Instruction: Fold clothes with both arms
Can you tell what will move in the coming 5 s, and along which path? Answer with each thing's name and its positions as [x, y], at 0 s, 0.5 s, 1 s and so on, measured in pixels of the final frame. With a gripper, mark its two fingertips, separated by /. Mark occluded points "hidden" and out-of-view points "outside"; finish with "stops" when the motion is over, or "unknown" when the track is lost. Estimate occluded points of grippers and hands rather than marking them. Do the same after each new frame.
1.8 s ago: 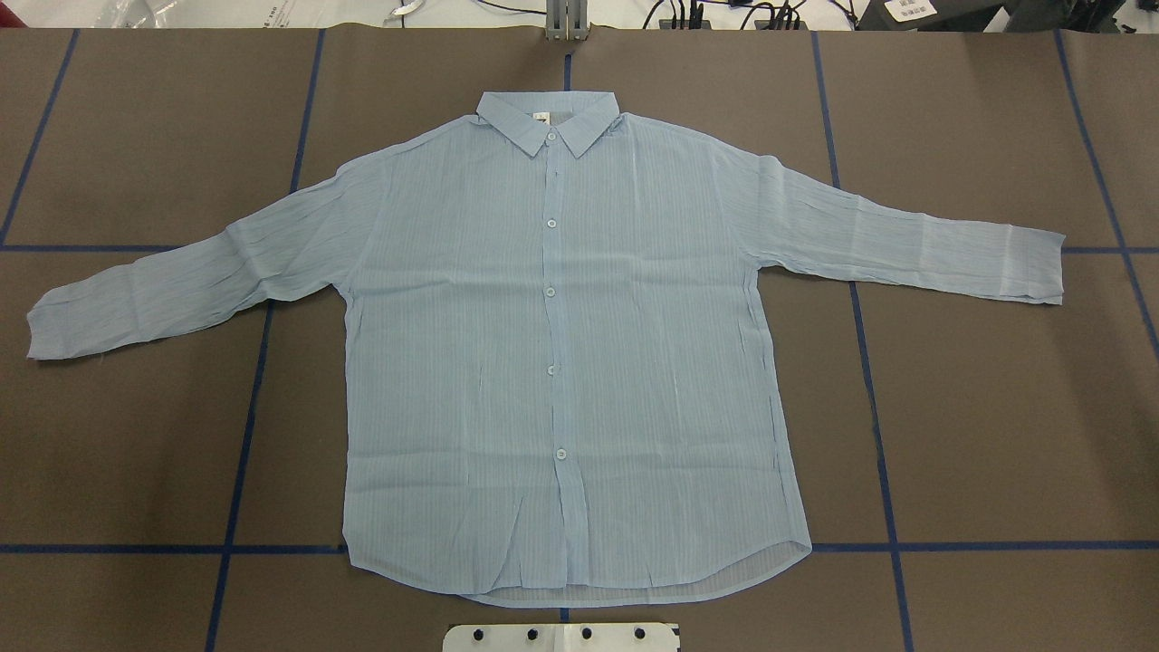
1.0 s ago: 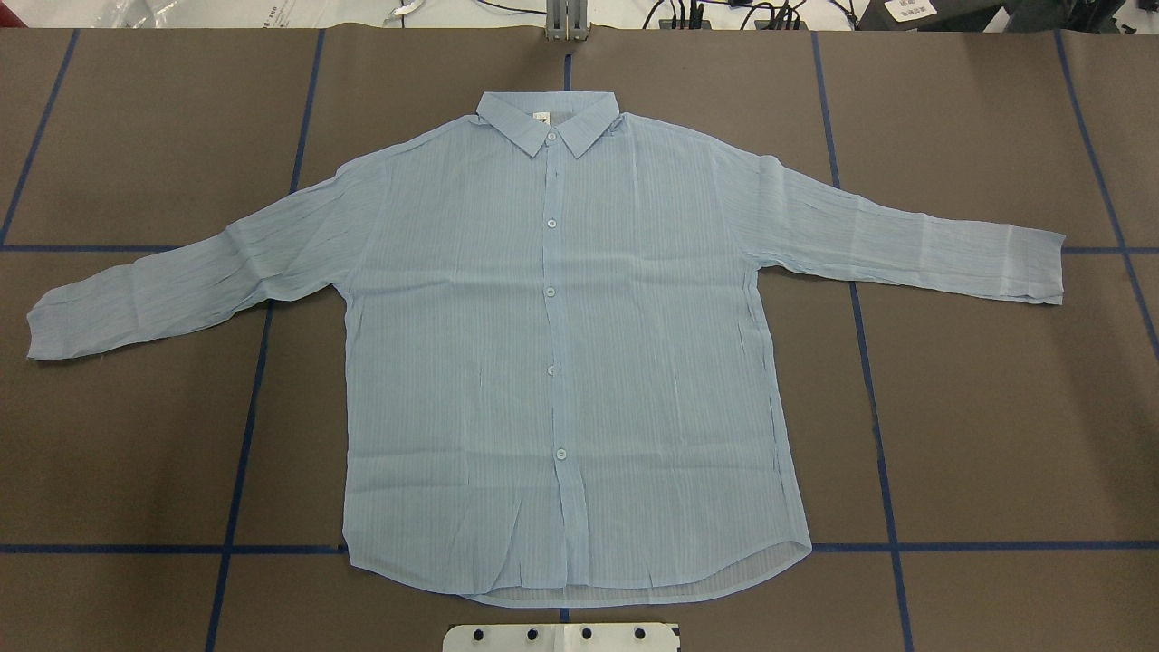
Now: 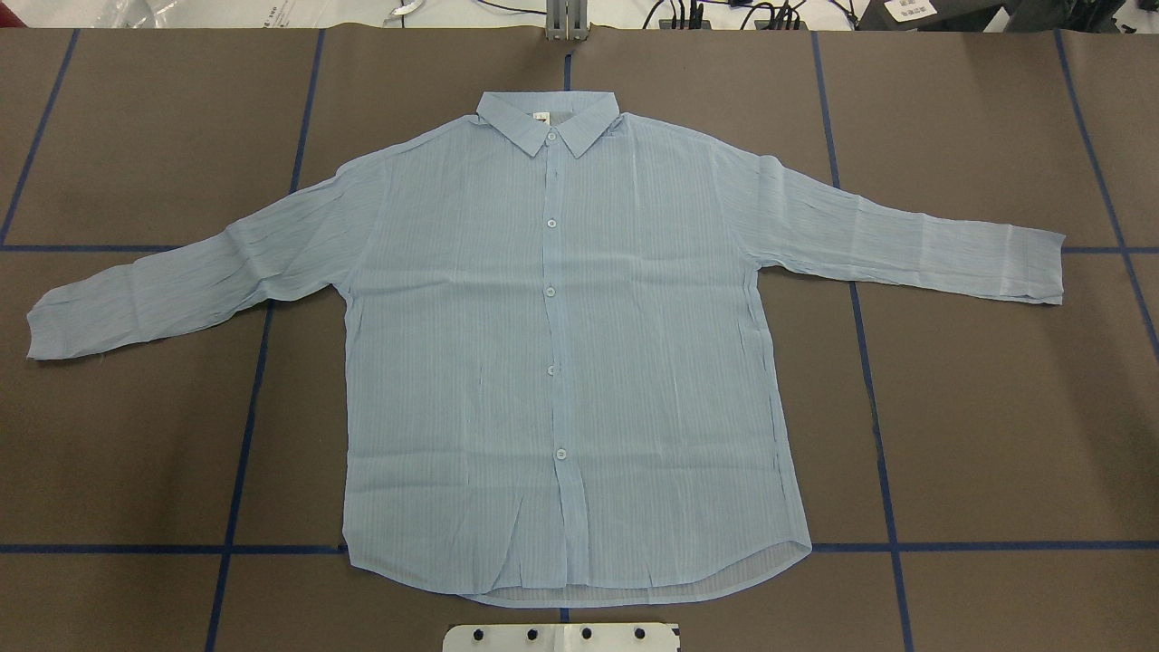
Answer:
robot's right gripper: outside outside outside [1149, 258]/outside [1093, 257]/[1157, 257] [1051, 273]/[1111, 274] [1044, 282]/[1105, 285] [1034, 290]/[1083, 292] stops

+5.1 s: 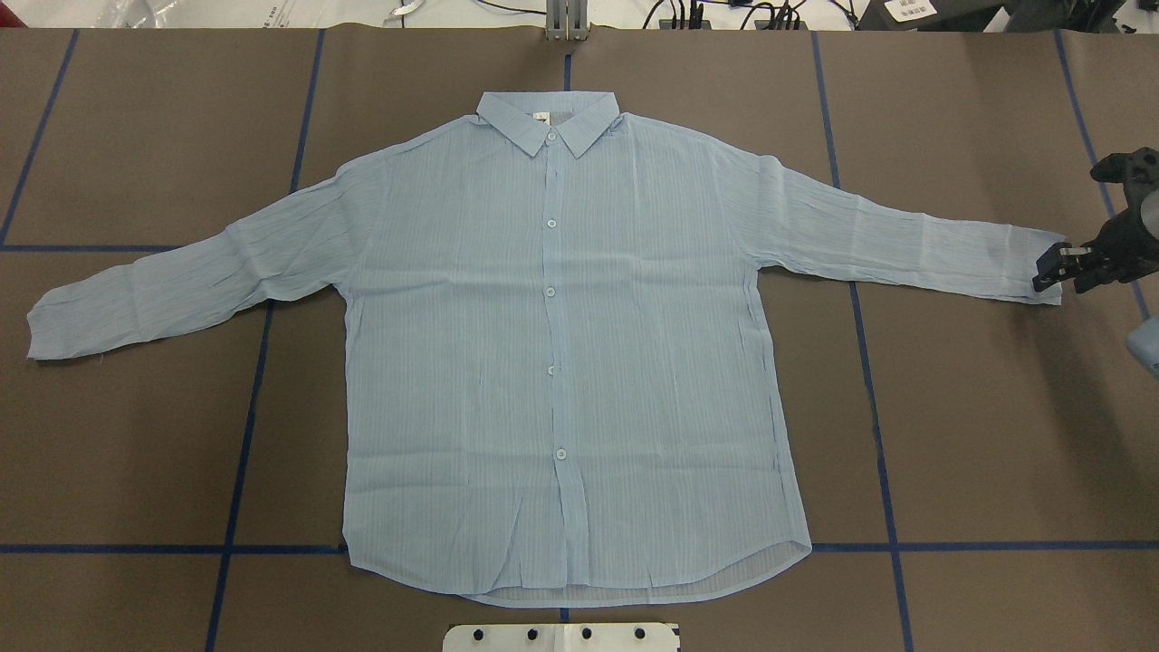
light blue button-up shirt: [556, 339] [556, 339] [557, 339] [560, 339] [561, 339] [557, 339] [547, 343] [536, 349] [527, 353] stops
robot's right gripper: [1037, 286]/[1076, 287] [1039, 288]/[1076, 290] [1042, 291]/[1073, 292] [1051, 291]/[1060, 291] [1056, 275]/[1057, 275] [1036, 238]/[1037, 238] [932, 192]/[933, 192] [775, 195]/[776, 195] [609, 195]/[611, 195] [539, 178]/[540, 178] [511, 161]/[512, 161]

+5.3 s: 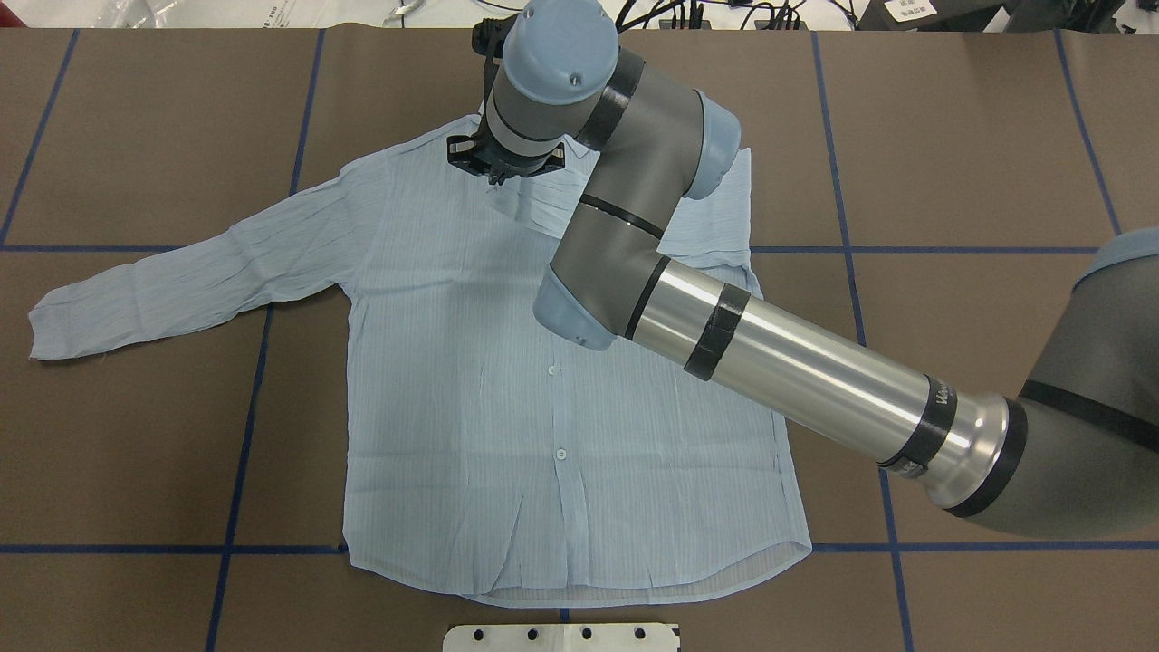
robot's left gripper: outside outside outside outside outside outside outside outside/[26, 296] outside/[50, 309] outside/[54, 328] [6, 346]/[55, 336]
robot's right gripper: [495, 179]/[496, 179] [480, 229]/[482, 229] [400, 240]/[433, 237] [380, 238]/[451, 230] [439, 188]/[515, 186] [582, 173]/[661, 163] [689, 198]/[768, 184] [699, 206]/[778, 192] [699, 214]/[777, 200] stops

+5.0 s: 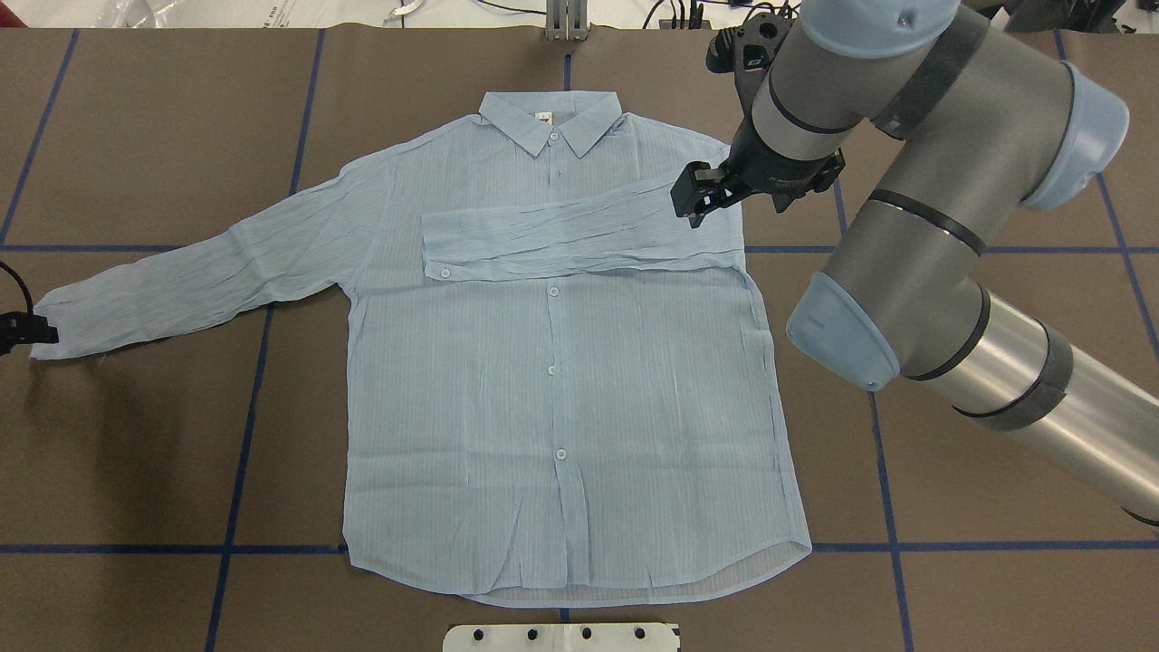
light blue button-up shirt: [525, 353] [525, 353] [525, 353] [525, 353] [525, 353] [530, 353] [544, 354] [557, 359] stops
robot's left gripper: [6, 346]/[55, 336] [17, 354]/[60, 345] [21, 360]/[60, 354] [31, 359]/[51, 355] [35, 360]/[35, 360] [79, 318]/[80, 318] [193, 203]/[193, 203] [385, 140]/[385, 140] [529, 100]/[529, 100] [566, 151]/[566, 151] [641, 216]/[641, 216]
robot's right gripper: [695, 220]/[772, 206] [697, 222]/[775, 207] [697, 222]/[775, 208] [697, 223]/[775, 208] [701, 224]/[778, 210] [730, 237]/[807, 223] [790, 267]/[867, 253] [840, 290]/[919, 278] [847, 296]/[926, 284] stops

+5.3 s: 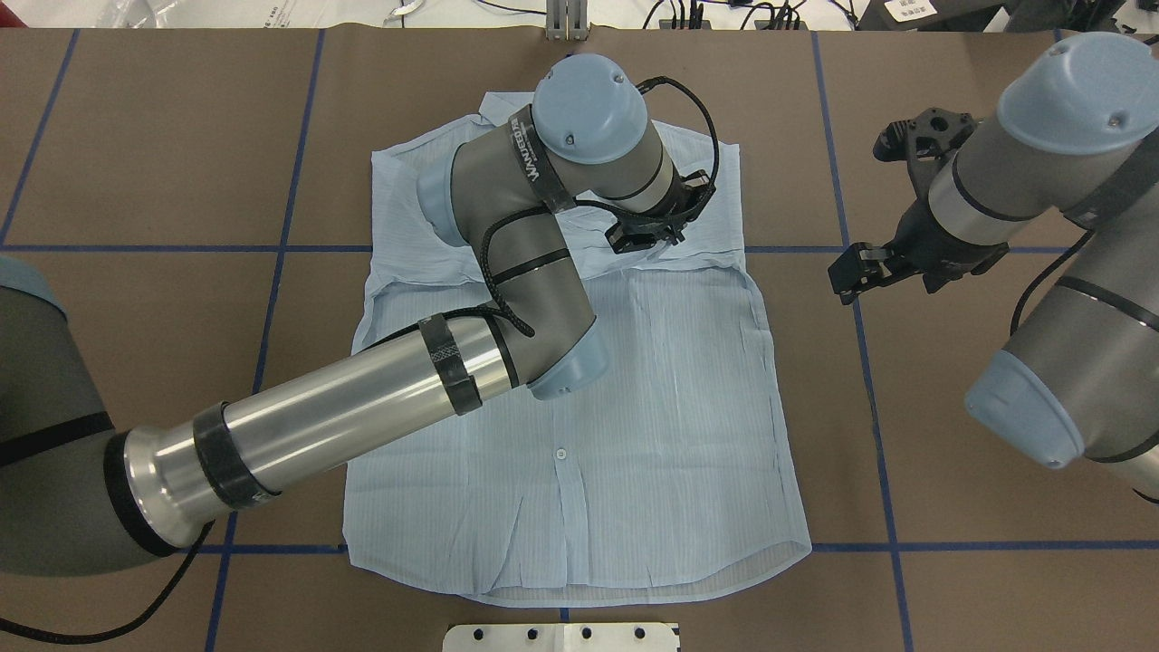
robot's left gripper: [672, 236]/[676, 235] [636, 251]/[685, 227] [575, 260]/[627, 234] [454, 292]/[523, 263] [396, 309]/[470, 283] stops
robot's right gripper: [845, 297]/[923, 286] [844, 295]/[922, 284] [844, 294]/[923, 286] [793, 346]/[869, 348] [775, 465]/[852, 466] [779, 513]/[853, 511] [763, 517]/[834, 514] [765, 531]/[830, 529] [768, 542]/[832, 540] [773, 543]/[835, 541] [783, 545]/[822, 544]

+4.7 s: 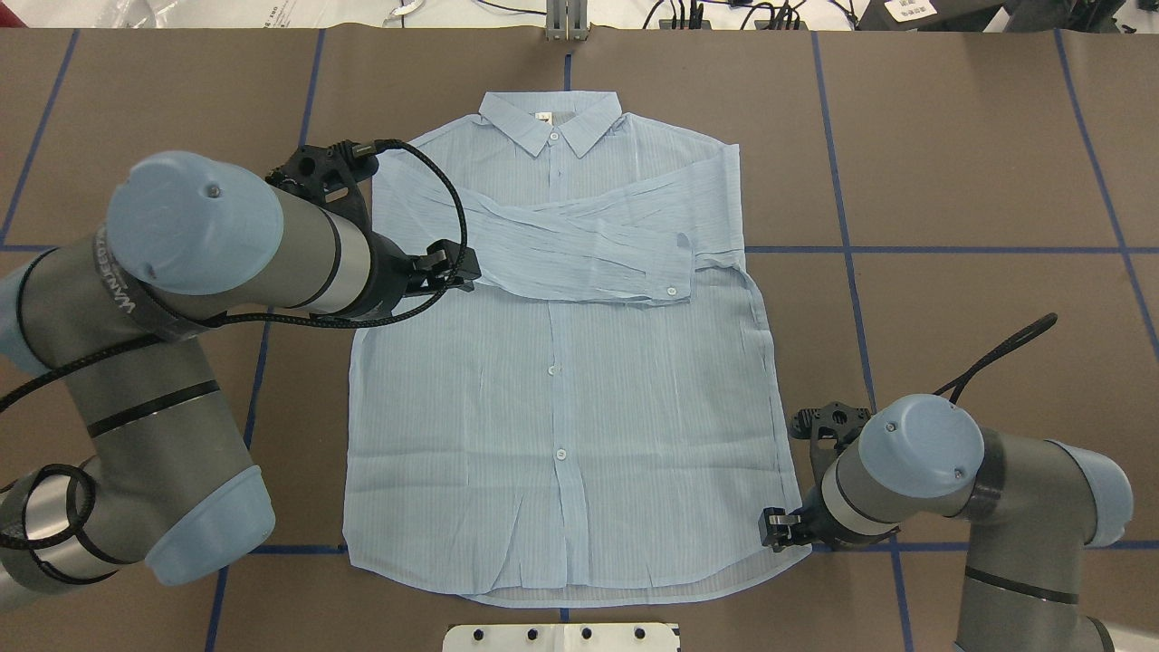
robot's left gripper: [392, 307]/[466, 282] [393, 307]/[466, 282] [392, 307]/[466, 282] [393, 307]/[467, 282] [393, 307]/[466, 282] [393, 307]/[467, 282] [393, 307]/[467, 282] [393, 307]/[467, 282] [394, 306]/[468, 281] [392, 307]/[466, 282] [377, 333]/[450, 309]
robot's right gripper: [775, 544]/[831, 542] [788, 547]/[814, 547] [797, 548]/[811, 548] [798, 548]/[813, 548] [798, 541]/[816, 541] [792, 537]/[824, 537] [792, 533]/[822, 533] [793, 532]/[821, 533] [802, 534]/[809, 534] [803, 534]/[803, 534] [796, 523]/[796, 523]

